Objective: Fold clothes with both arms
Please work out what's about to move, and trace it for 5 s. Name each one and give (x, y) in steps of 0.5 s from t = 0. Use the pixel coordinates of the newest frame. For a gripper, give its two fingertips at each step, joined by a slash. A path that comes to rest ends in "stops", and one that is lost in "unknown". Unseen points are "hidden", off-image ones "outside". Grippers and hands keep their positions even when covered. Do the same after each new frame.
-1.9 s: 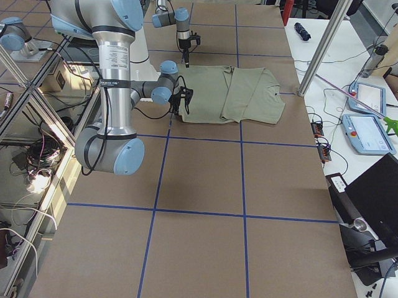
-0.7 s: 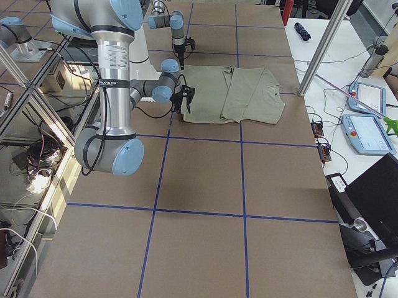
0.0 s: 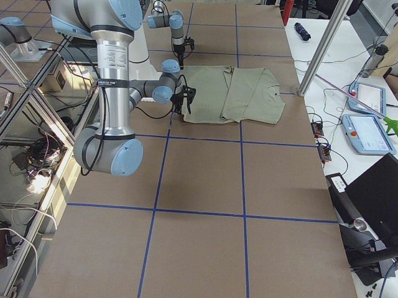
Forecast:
olive green shirt: (230, 95) (230, 95) (230, 95) (228, 94) (222, 93) (211, 92) (209, 91) (215, 91) (220, 91) stops
robot's left gripper: (181, 64)/(181, 69) (180, 65)/(180, 69) (180, 67)/(180, 68) (178, 62)/(178, 62) (173, 54)/(173, 54) (157, 45)/(156, 45) (162, 42)/(162, 42) (186, 42)/(186, 43) (206, 44)/(206, 44) (227, 48)/(227, 49) (235, 57)/(235, 57)
robot's right gripper: (180, 113)/(180, 114) (180, 114)/(180, 114) (180, 113)/(180, 114) (179, 112)/(179, 113) (169, 106)/(169, 107) (152, 98)/(152, 98) (162, 96)/(161, 96) (194, 92)/(193, 93) (224, 95)/(224, 95) (242, 101)/(241, 101) (247, 109)/(247, 110)

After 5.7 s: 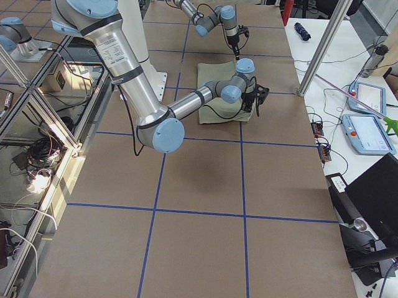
robot's right gripper: (249, 110)/(249, 111) (250, 108)/(250, 108) (253, 110)/(253, 110) (255, 110)/(254, 110) (254, 109)/(254, 110) (254, 104)/(250, 112) (233, 101)/(227, 114) (214, 110)/(209, 122) (210, 114)/(206, 125) (209, 117)/(206, 123) (205, 121)/(205, 121)

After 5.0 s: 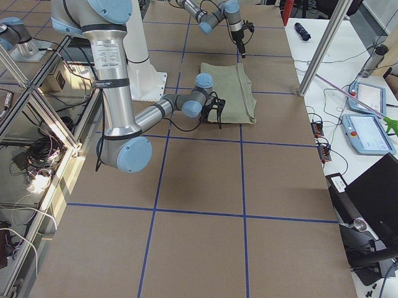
olive green shirt: (228, 94) (215, 100) (202, 106) (195, 109) (195, 109) (195, 109) (195, 109) (195, 109) (196, 109) (197, 108) (205, 99)
robot's left gripper: (240, 53)/(243, 58) (240, 53)/(243, 58) (240, 53)/(242, 58) (239, 52)/(242, 57) (229, 58)/(231, 63) (208, 68)/(210, 73) (200, 71)/(202, 76) (199, 72)/(201, 77) (199, 76)/(199, 76) (205, 73)/(205, 73) (221, 66)/(221, 66)
robot's right gripper: (206, 120)/(205, 121) (189, 119)/(189, 120) (162, 117)/(162, 118) (153, 113)/(152, 117) (180, 101)/(176, 114) (199, 100)/(195, 114) (201, 98)/(196, 113) stops

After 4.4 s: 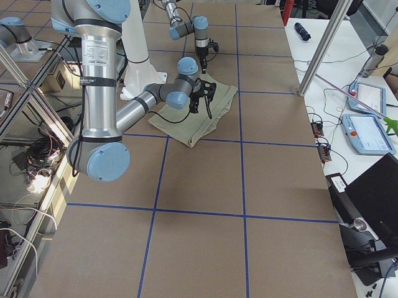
olive green shirt: (196, 109) (204, 100) (212, 97) (220, 94) (228, 92) (231, 92) stops
robot's left gripper: (202, 74)/(202, 74) (218, 67)/(218, 67) (235, 63)/(235, 63) (248, 67)/(248, 67) (259, 72)/(260, 72) (267, 76)/(267, 76) (271, 73)/(271, 73) (274, 61)/(276, 65) (264, 54)/(265, 59) (250, 44)/(250, 49) (243, 43)/(243, 47)
robot's right gripper: (201, 98)/(197, 112) (201, 97)/(197, 112) (202, 95)/(198, 109) (202, 94)/(198, 109) (203, 93)/(198, 107) (203, 93)/(199, 107) (204, 93)/(200, 108) (207, 94)/(203, 108) (211, 88)/(208, 100) (213, 91)/(211, 101) (204, 93)/(203, 101)

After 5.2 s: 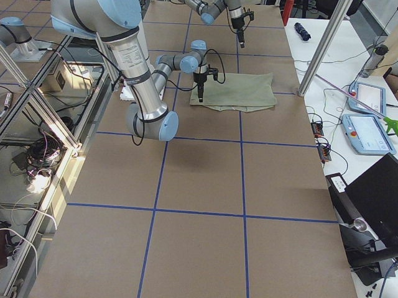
robot's right gripper: (201, 94)/(200, 102) (197, 99)/(197, 107) (196, 100)/(196, 108) (198, 101)/(198, 109) (200, 106)/(200, 114) (205, 106)/(205, 115) (216, 97)/(218, 106) (218, 99)/(220, 107) (216, 103)/(217, 112) (218, 106)/(219, 114) (220, 112)/(221, 121)

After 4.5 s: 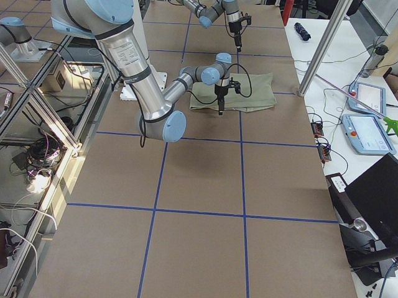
robot's left gripper: (240, 48)/(239, 52) (240, 48)/(239, 52) (241, 47)/(239, 51) (243, 44)/(242, 48) (243, 44)/(242, 48) (244, 44)/(242, 48) (244, 44)/(243, 48) (244, 44)/(243, 48) (244, 44)/(242, 48) (244, 44)/(243, 47) (246, 41)/(245, 45)
robot's right gripper: (218, 106)/(220, 114) (221, 111)/(222, 120) (231, 98)/(233, 108) (245, 99)/(248, 108) (246, 99)/(249, 108) (245, 102)/(248, 111) (244, 105)/(247, 113) (246, 105)/(249, 114) (248, 109)/(251, 118) (252, 107)/(256, 116) (261, 100)/(265, 109)

